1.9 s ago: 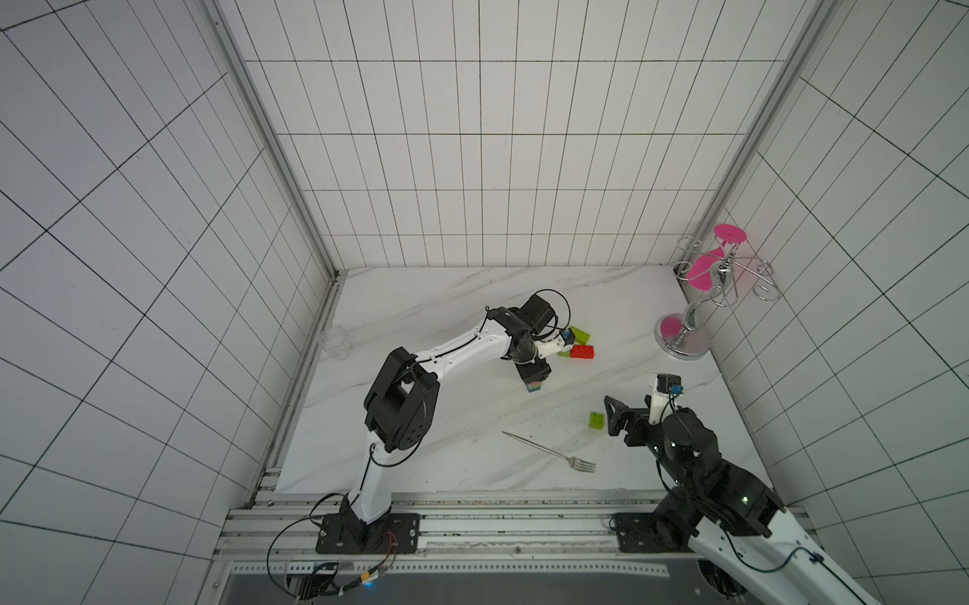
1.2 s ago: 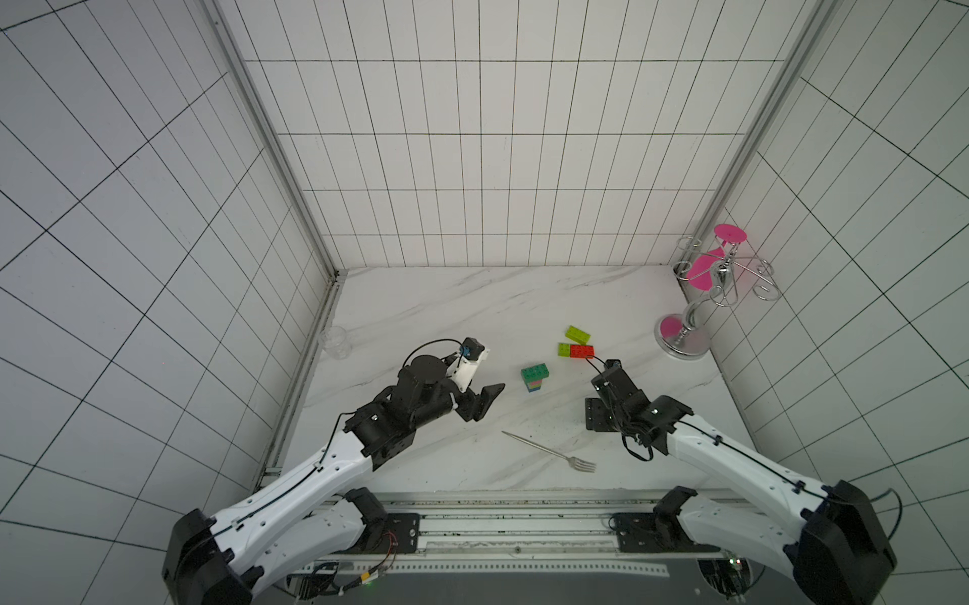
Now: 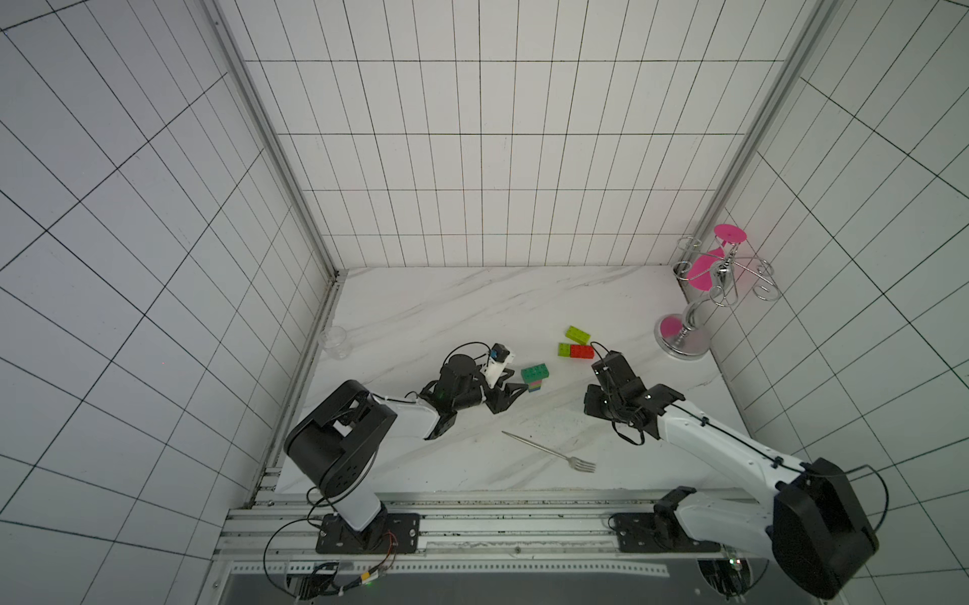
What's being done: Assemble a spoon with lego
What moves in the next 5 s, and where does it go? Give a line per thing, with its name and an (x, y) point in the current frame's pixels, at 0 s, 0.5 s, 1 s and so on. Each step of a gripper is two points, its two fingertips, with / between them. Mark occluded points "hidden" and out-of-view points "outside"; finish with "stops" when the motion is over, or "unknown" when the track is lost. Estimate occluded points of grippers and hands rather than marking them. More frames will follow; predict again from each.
left gripper: (527, 387)/(513, 371) (526, 383)/(519, 372) (526, 378)/(525, 369) (527, 377)/(530, 367) stops
right gripper: (586, 411)/(587, 393) (584, 401)/(584, 384) (574, 385)/(574, 370) (554, 374)/(552, 359) (545, 373)/(541, 357) (546, 373)/(541, 356) (545, 373)/(539, 355) (542, 374)/(536, 355) (543, 372)/(537, 355) (564, 356)/(561, 334) (577, 353)/(577, 329)

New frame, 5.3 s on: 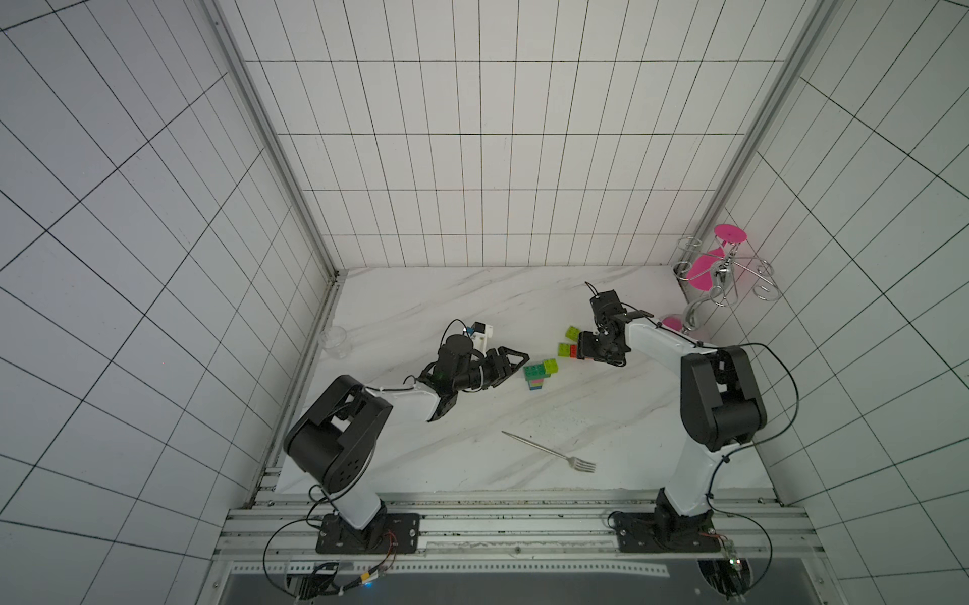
red lego brick: (581, 351) (580, 349) (584, 360) (592, 382) (590, 382) (591, 378) (597, 362) (577, 315) (547, 321) (538, 322) (537, 329)
left gripper: (524, 363)/(528, 355) (497, 378)/(503, 366) (492, 391)/(498, 379) (490, 390)/(496, 378) (489, 390)/(495, 378) (488, 392)/(495, 379) (490, 399)/(500, 384) (502, 416)/(519, 394) (533, 383)/(525, 365) (541, 389)/(532, 371) (540, 390)/(533, 374)
right gripper: (578, 357)/(580, 336) (575, 348)/(577, 328) (578, 351)/(580, 331) (598, 379)/(589, 356) (613, 390)/(583, 366) (602, 386)/(580, 365) (604, 370)/(586, 355) (578, 329)/(572, 316) (551, 334)/(544, 322) (546, 336)/(538, 323) (543, 341)/(539, 329)

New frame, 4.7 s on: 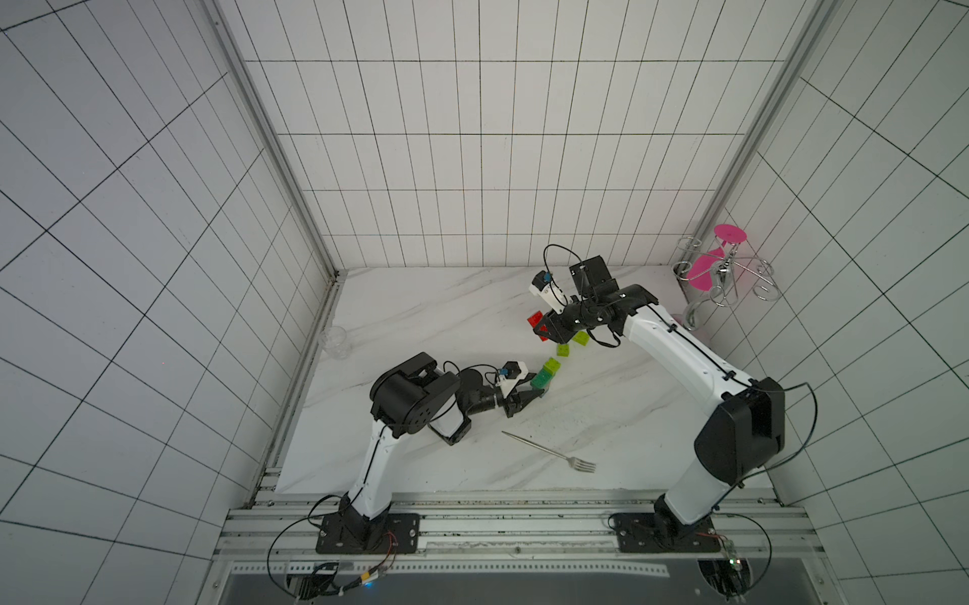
small lime lego brick: (551, 366) (553, 369) (554, 376) (555, 382) stops
red lego brick: (538, 324) (536, 334) (534, 350) (532, 367) (533, 374) (532, 384) stops
left gripper: (544, 392)/(536, 374) (538, 389)/(530, 375) (536, 393)/(526, 377) (535, 397)/(523, 379) (530, 402)/(519, 377) (521, 407)/(507, 383) stops
right gripper: (545, 337)/(538, 325) (542, 345)/(541, 333) (540, 359)/(539, 347) (538, 374)/(537, 361) (539, 380)/(538, 368) (536, 391)/(535, 378) stops

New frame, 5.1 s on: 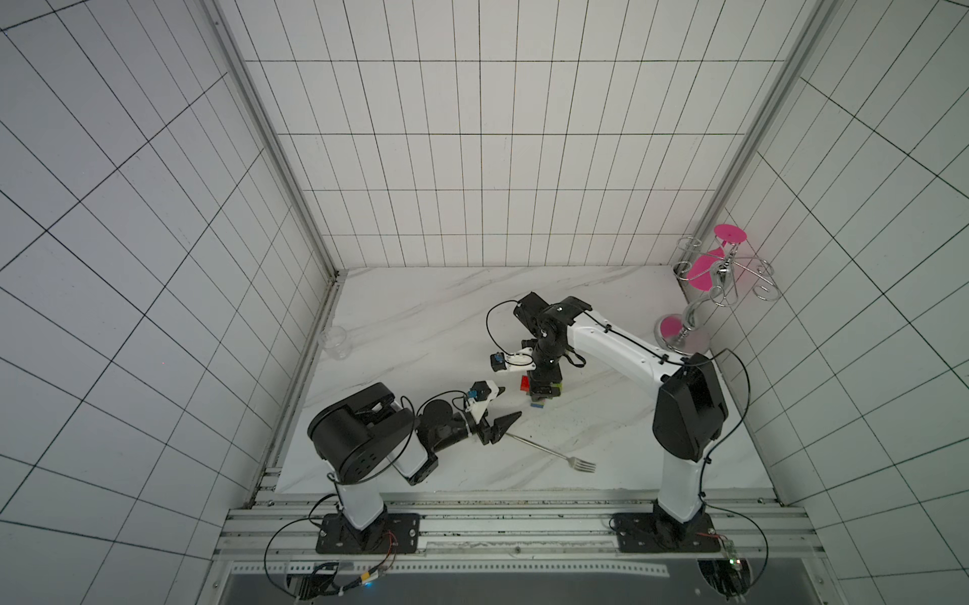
long lime lego brick: hidden hidden hidden (577, 334) (577, 334) (576, 333) (579, 327) (567, 341) (550, 370) (547, 381) (543, 378)
left gripper: (522, 411)/(506, 387) (514, 413)/(503, 387) (497, 418)/(499, 385) (480, 422)/(494, 384) (481, 423)/(496, 385) (482, 424)/(498, 387) (483, 425)/(498, 387) (481, 423)/(495, 384) (476, 420)/(489, 380) stops
right gripper: (536, 396)/(535, 378) (546, 380)/(540, 364) (563, 361)/(552, 347) (580, 342)/(565, 330) (580, 344)/(570, 332) (578, 342)/(570, 330) (583, 335)/(576, 321) (570, 350)/(570, 336) (554, 379)/(554, 366) (550, 388)/(548, 375) (545, 386)/(545, 372)

